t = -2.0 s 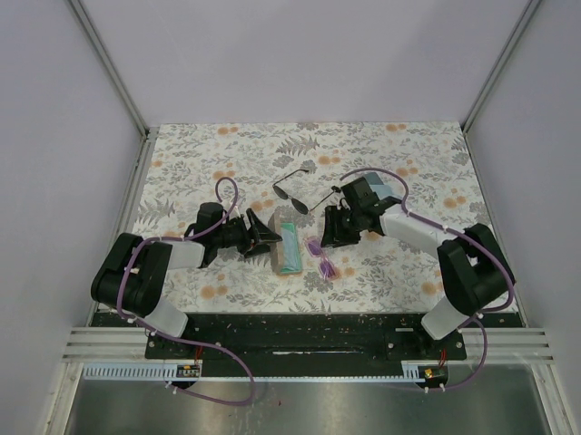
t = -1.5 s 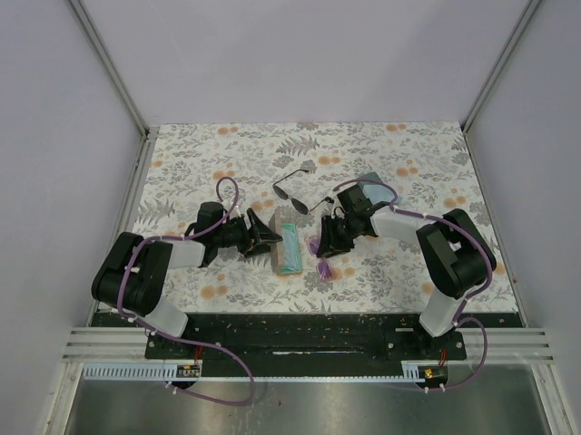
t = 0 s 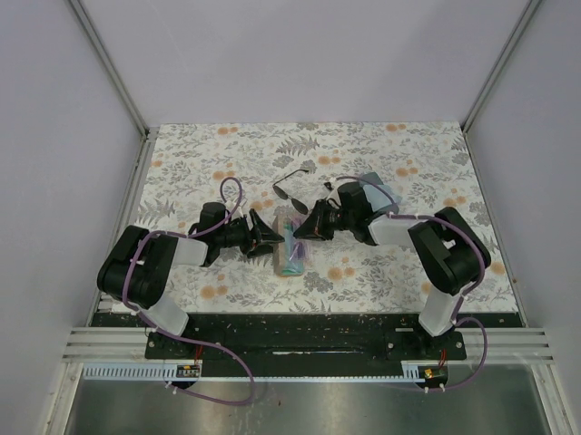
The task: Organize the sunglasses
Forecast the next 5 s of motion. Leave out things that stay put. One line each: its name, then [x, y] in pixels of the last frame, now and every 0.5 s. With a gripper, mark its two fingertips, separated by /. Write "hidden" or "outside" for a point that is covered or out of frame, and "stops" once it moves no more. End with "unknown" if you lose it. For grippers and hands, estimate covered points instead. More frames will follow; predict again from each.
tan glasses case: [289, 247] [289, 247] [289, 247] [288, 246] [284, 245] [282, 243] [277, 243] [270, 240] [225, 224] [222, 223] hidden
robot's left gripper: [276, 248]/[284, 239] [276, 248]/[284, 239] [276, 249]/[284, 240] [276, 249]/[284, 240] [272, 246]/[286, 239] [269, 244]/[289, 242] [259, 246]/[286, 247] [259, 241]/[280, 244] [210, 226]/[236, 220] [223, 205]/[254, 200] [232, 237]/[262, 233]
robot's right gripper: [294, 234]/[295, 235] [286, 244]/[287, 244] [286, 244]/[288, 245] [289, 242]/[295, 245] [301, 238]/[310, 241] [323, 242]/[334, 245] [327, 246]/[339, 249] [328, 248]/[340, 250] [338, 246]/[357, 250] [359, 200]/[388, 206] [366, 200]/[394, 200]

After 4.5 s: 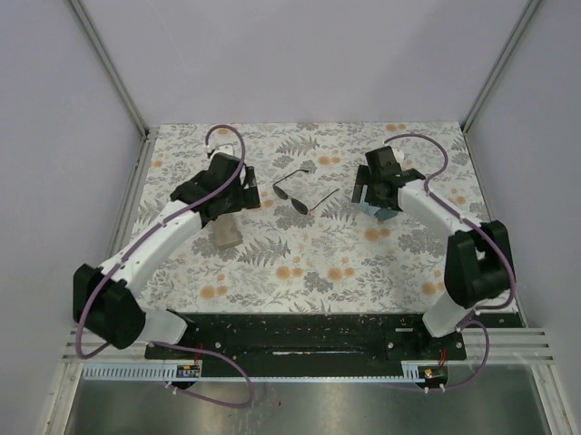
blue-grey glasses case with green lining: [378, 196] [378, 196] [379, 194] [379, 192] [357, 219] [350, 219] [349, 219] [349, 219] [349, 219] [332, 229] [324, 236]
light blue cleaning cloth: [379, 199] [379, 199] [381, 198] [384, 198] [364, 220] [361, 224] [370, 227] [379, 230] stops
robot's left gripper: [222, 205]/[254, 200] [232, 237]/[262, 233] [243, 234]/[271, 231] [250, 238]/[278, 237] [257, 243]/[284, 244] [264, 249]/[291, 251] [269, 251]/[295, 254] [267, 253]/[294, 256] [265, 250]/[292, 253] stops
robot's right gripper: [361, 200]/[389, 205] [367, 200]/[394, 200] [369, 202]/[396, 200] [378, 205]/[389, 204] [344, 222]/[362, 228] [350, 228]/[359, 231] [368, 225]/[369, 225] [360, 213]/[381, 221] [338, 210]/[360, 216] [342, 219]/[352, 221] [321, 234]/[339, 237]

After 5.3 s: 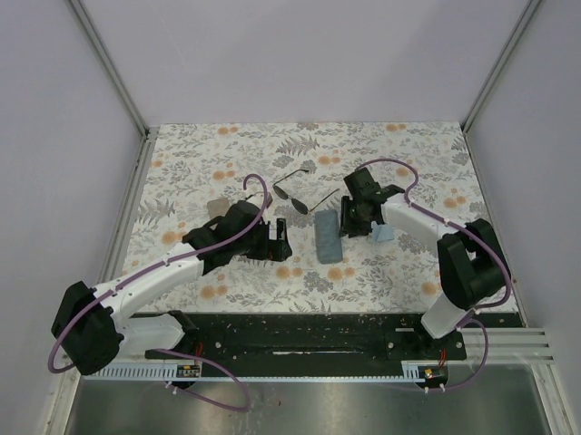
blue-grey glasses case with green lining: [328, 237] [332, 237] [332, 237] [332, 237] [332, 237] [332, 237] [332, 237] [332, 237] [319, 221] [303, 200] [296, 195]
robot's left gripper: [263, 249]/[291, 252] [263, 249]/[291, 252] [263, 248]/[290, 252] [262, 249]/[289, 253] [262, 249]/[289, 253] [262, 249]/[289, 253] [262, 249]/[289, 253] [262, 249]/[289, 253] [264, 252]/[289, 253] [282, 236]/[293, 232] [291, 222]/[294, 217]
robot's right gripper: [341, 234]/[349, 235] [337, 234]/[362, 236] [318, 230]/[344, 230] [322, 235]/[345, 234] [322, 235]/[345, 233] [323, 237]/[344, 235] [321, 237]/[346, 235] [322, 237]/[345, 235] [306, 226]/[328, 227] [296, 195]/[305, 202] [295, 189]/[296, 195]

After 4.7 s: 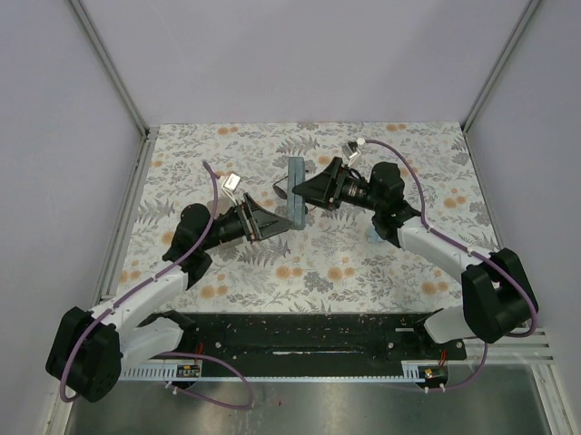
blue-grey glasses case with green lining: [296, 193] [296, 197] [297, 200] [299, 204] [303, 214] [290, 225] [294, 211] [299, 206] [310, 213] [324, 232] [320, 244]
robot's left gripper: [288, 226]/[293, 222] [292, 220]/[294, 215] [296, 221]/[297, 214] [298, 221]/[300, 216] [286, 227]/[300, 225] [272, 239]/[290, 237] [278, 224]/[287, 219] [283, 224]/[288, 219] [267, 223]/[279, 216] [252, 229]/[270, 221] [250, 232]/[269, 224]
robot's right gripper: [294, 189]/[299, 196] [295, 193]/[296, 199] [295, 195]/[297, 202] [296, 199]/[299, 205] [303, 209]/[319, 214] [305, 214]/[326, 221] [310, 211]/[321, 218] [309, 203]/[310, 205] [310, 209]/[311, 210] [324, 229]/[328, 229] [302, 233]/[323, 233]

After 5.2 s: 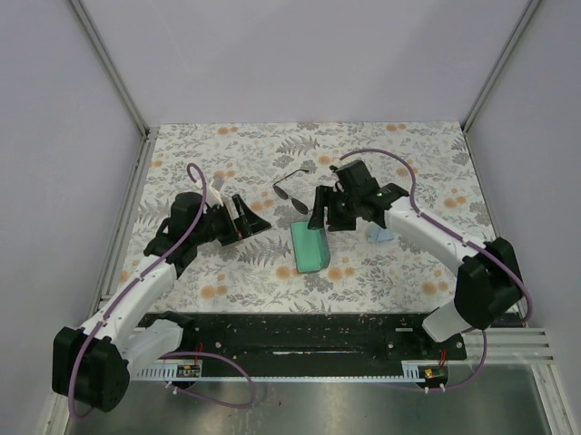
blue-grey glasses case with green lining: [310, 246] [309, 244] [309, 244] [309, 244] [309, 244] [309, 244] [309, 244] [304, 242] [299, 240] [295, 230] [292, 217]
light blue cleaning cloth: [381, 231] [381, 231] [381, 231] [368, 235] [346, 243] stops
robot's left gripper: [250, 232]/[269, 225] [260, 242]/[279, 236] [267, 250]/[288, 245] [267, 250]/[288, 245] [269, 252]/[291, 248] [281, 251]/[303, 250] [279, 250]/[299, 249] [287, 242]/[300, 241] [288, 234]/[288, 234] [275, 225]/[275, 225] [278, 211]/[278, 211]
robot's right gripper: [309, 226]/[329, 228] [368, 227]/[379, 229] [381, 235]/[391, 237] [377, 231]/[377, 231] [356, 226]/[378, 232] [365, 244]/[376, 249] [345, 242]/[354, 244] [344, 245]/[353, 246] [347, 245]/[347, 245] [345, 245]/[353, 245] [338, 242]/[350, 242]

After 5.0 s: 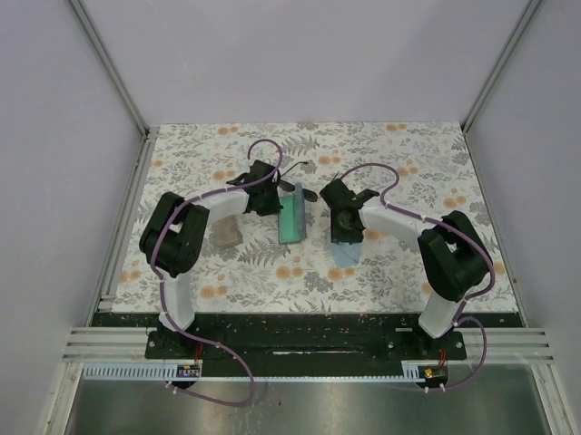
light blue cleaning cloth: [344, 247] [345, 247] [346, 247] [349, 247] [354, 247] stops
robot's left gripper: [278, 211]/[278, 211] [274, 205]/[280, 204] [277, 208]/[283, 207] [303, 225]/[309, 226] [324, 237]/[330, 238] [336, 225]/[348, 229] [332, 234]/[344, 238] [328, 232]/[339, 236] [335, 237]/[335, 237] [333, 235]/[333, 235] [332, 234]/[332, 234]
robot's right gripper: [338, 242]/[350, 242] [338, 248]/[348, 247] [347, 249]/[347, 249] [359, 244]/[359, 244] [381, 252]/[381, 252] [387, 255]/[387, 255] [386, 258]/[386, 258] [386, 257]/[386, 257] [381, 248]/[389, 250] [363, 225]/[375, 228] [357, 218]/[370, 220]

